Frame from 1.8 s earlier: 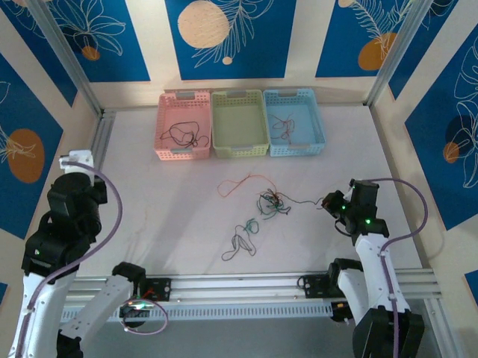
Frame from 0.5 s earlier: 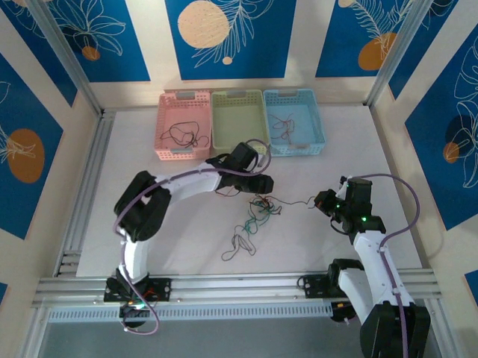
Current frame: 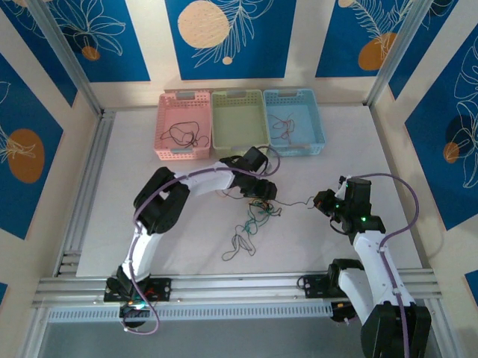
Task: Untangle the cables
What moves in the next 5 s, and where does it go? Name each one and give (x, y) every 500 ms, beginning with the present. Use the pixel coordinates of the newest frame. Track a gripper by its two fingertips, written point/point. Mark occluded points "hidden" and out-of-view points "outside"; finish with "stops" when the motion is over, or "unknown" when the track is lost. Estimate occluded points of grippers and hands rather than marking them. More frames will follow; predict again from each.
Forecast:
looped black cable: (240, 245) (240, 245) (240, 245) (240, 245) (240, 245) (240, 245) (240, 245) (240, 245) (240, 240) (244, 225) (253, 199)
small coiled green cable: (251, 227) (250, 228) (249, 229) (249, 229) (249, 229) (249, 229) (249, 229) hidden hidden (242, 233) (237, 236)
long green cable: (262, 213) (259, 208) (253, 201) (242, 191) (231, 191) (225, 199) (217, 202) (205, 208) (201, 220) (202, 228) (202, 228)
long knotted black cable: (273, 204) (270, 201) (266, 196) (259, 189) (249, 193) (240, 205) (234, 207) (223, 210) (219, 220) (219, 227) (219, 227)
thin red cable: (246, 191) (245, 190) (243, 187) (242, 182) (243, 183) (242, 191) (237, 193) (229, 195) (223, 202) (221, 210) (221, 210)
robot's left gripper: (261, 196)/(274, 197) (270, 196)/(271, 196) (266, 175)/(267, 175) (237, 164)/(238, 164) (228, 169)/(229, 169) (230, 179)/(231, 179) (219, 180)/(220, 180) (209, 189)/(210, 189) (197, 188)/(205, 189) (192, 190)/(206, 191) (197, 198)/(210, 200)
robot's right gripper: (316, 197)/(316, 197) (316, 197)/(316, 197) (316, 197)/(317, 197) (309, 194)/(310, 194) (304, 192)/(309, 196) (281, 197)/(290, 202) (263, 205)/(271, 208) (232, 238)/(244, 237) (237, 238)/(238, 238) (245, 221)/(245, 221) (260, 195)/(260, 195)

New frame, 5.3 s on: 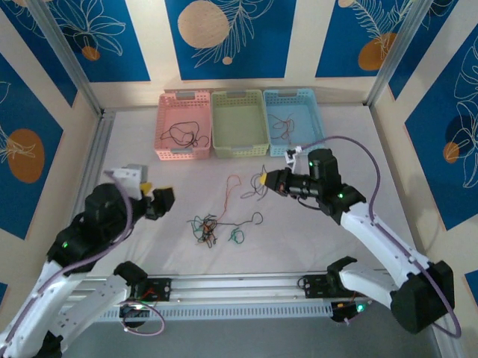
looped black cable: (257, 185) (200, 133) (182, 131) (183, 123) (189, 134) stops
small coiled green cable: (237, 236) (237, 236) (237, 236) (237, 236) (237, 236) (237, 236) (237, 236) (237, 236) (237, 236) hidden (257, 142)
robot's left gripper: (153, 184)/(173, 187) (134, 196)/(157, 199) (134, 197)/(158, 200) (139, 196)/(163, 199) (139, 196)/(164, 200) (142, 197)/(167, 201) (150, 199)/(174, 203) stops
robot's right gripper: (261, 180)/(261, 180) (208, 124)/(208, 124) (181, 120)/(181, 120) (186, 119)/(186, 119) (182, 110)/(191, 113) (196, 117)/(206, 119) (229, 208)/(240, 208) (225, 234)/(237, 231) (234, 235)/(235, 234) (251, 188)/(251, 188) (254, 139)/(254, 139)

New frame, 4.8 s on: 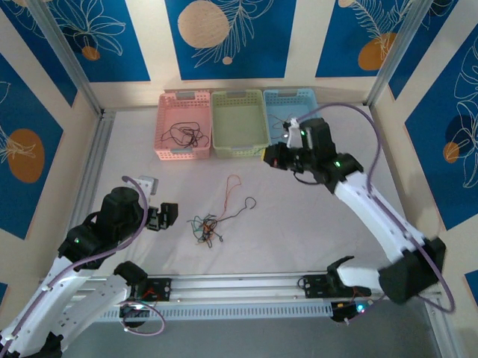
small coiled green cable: (264, 154) (247, 123) (227, 134) (223, 139) stops
long green cable: (202, 228) (202, 228) (202, 228) (202, 228) (202, 228) (202, 228) (202, 228) (203, 227) (204, 223) (205, 218) (204, 222)
long knotted black cable: (218, 223) (218, 223) (218, 223) (218, 223) (218, 223) (218, 223) (218, 223) (218, 222) (220, 218) stops
robot's left gripper: (151, 199)/(175, 204) (152, 199)/(175, 204) (152, 200)/(176, 205) (157, 200)/(180, 205) (183, 225)/(199, 226) (189, 216)/(202, 217) (194, 216)/(202, 217) (196, 218)/(200, 219) (199, 204)/(199, 204) (199, 203)/(200, 204) (199, 208)/(200, 208)
robot's right gripper: (263, 155)/(263, 155) (241, 117)/(242, 117) (232, 110)/(238, 113) (233, 139)/(240, 141) (236, 195)/(243, 194) (234, 191)/(241, 190) (235, 190)/(242, 189) (235, 190)/(242, 189) (238, 189)/(245, 188) (232, 189)/(242, 189) (225, 193)/(233, 195)

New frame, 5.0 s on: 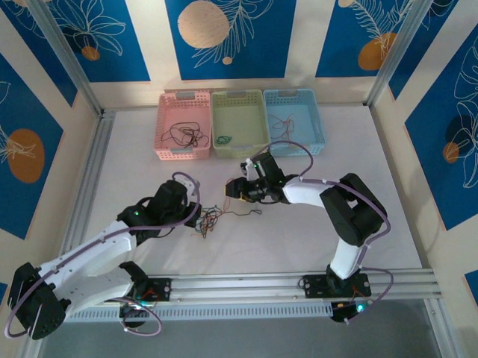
long green cable: (204, 222) (203, 222) (200, 220) (190, 191) (168, 196) (97, 209) (125, 192) (219, 157) (253, 125) (248, 124) (244, 122)
long knotted black cable: (220, 217) (219, 217) (215, 216) (220, 189) (205, 198) (208, 215) (220, 198) stops
thin red cable: (220, 207) (220, 207) (220, 204) (252, 181) (266, 185) (267, 191) stops
robot's left gripper: (199, 208)/(200, 208) (197, 210)/(197, 210) (192, 208)/(193, 208) (153, 198)/(154, 198) (122, 202)/(123, 202) (68, 202)/(68, 202) (71, 193)/(72, 193) (192, 139)/(193, 139) (223, 98)/(223, 98) (233, 112)/(246, 115) (206, 118)/(228, 123)
robot's right gripper: (225, 193)/(233, 195) (218, 203)/(226, 205) (229, 200)/(230, 200) (270, 178)/(271, 178) (297, 182)/(297, 182) (304, 184)/(304, 184) (303, 185)/(303, 185) (300, 186)/(300, 186) stops

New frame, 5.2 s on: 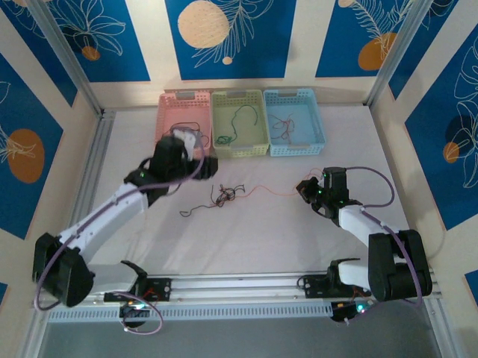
long knotted black cable: (220, 198) (220, 198) (220, 198) (213, 193) (192, 186) (165, 183) (146, 177) (169, 193) (224, 226) (223, 217) (214, 207)
thin red cable: (270, 189) (270, 189) (270, 189) (266, 187) (258, 184) (251, 184) (247, 183) (254, 191) (268, 202) stops
robot's left gripper: (195, 157)/(216, 160) (197, 201)/(216, 205) (209, 188)/(222, 190) (209, 191)/(210, 191) (151, 158)/(152, 158) (69, 158)/(71, 157) (8, 138)/(9, 138) (89, 147)/(90, 147) (184, 165)/(185, 165) (180, 159)/(181, 159) (167, 148)/(168, 148)
robot's right gripper: (298, 187)/(298, 187) (298, 186)/(298, 186) (298, 187)/(298, 187) (298, 187)/(298, 187) (298, 186)/(298, 186) (297, 186)/(297, 186) (295, 185)/(295, 185) (299, 185)/(299, 185) (296, 182)/(303, 189) (261, 192)/(268, 193) (240, 210)/(246, 201)

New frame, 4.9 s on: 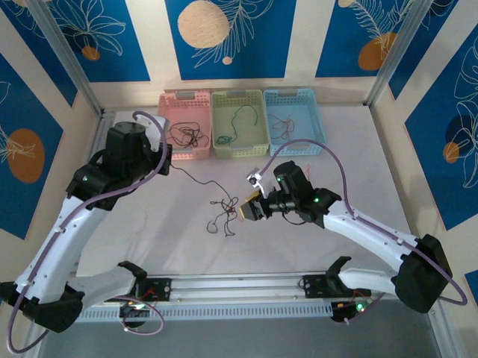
long knotted black cable: (215, 207) (212, 206) (209, 205) (210, 207) (205, 192) (198, 171) (193, 211) (210, 219) (209, 235) (212, 240) (212, 240)
thin red cable: (269, 199) (268, 199) (268, 199) (267, 198) (277, 192) (294, 180) (300, 174) (306, 176) (282, 169) (276, 171) (274, 169)
robot's left gripper: (168, 145)/(168, 146) (164, 148)/(165, 148) (159, 142)/(159, 142) (159, 142)/(159, 142) (157, 141)/(158, 142) (130, 147)/(131, 147) (119, 164)/(120, 164) (155, 176)/(156, 177) (163, 187)/(163, 188) stops
robot's right gripper: (240, 209)/(247, 202) (239, 221)/(242, 210) (232, 228)/(232, 214) (228, 228)/(227, 217) (228, 225)/(228, 225) (258, 187)/(258, 187) (277, 174)/(277, 174) (286, 114)/(286, 114) (297, 144)/(297, 144) (297, 171)/(298, 171) (293, 166)/(301, 171)

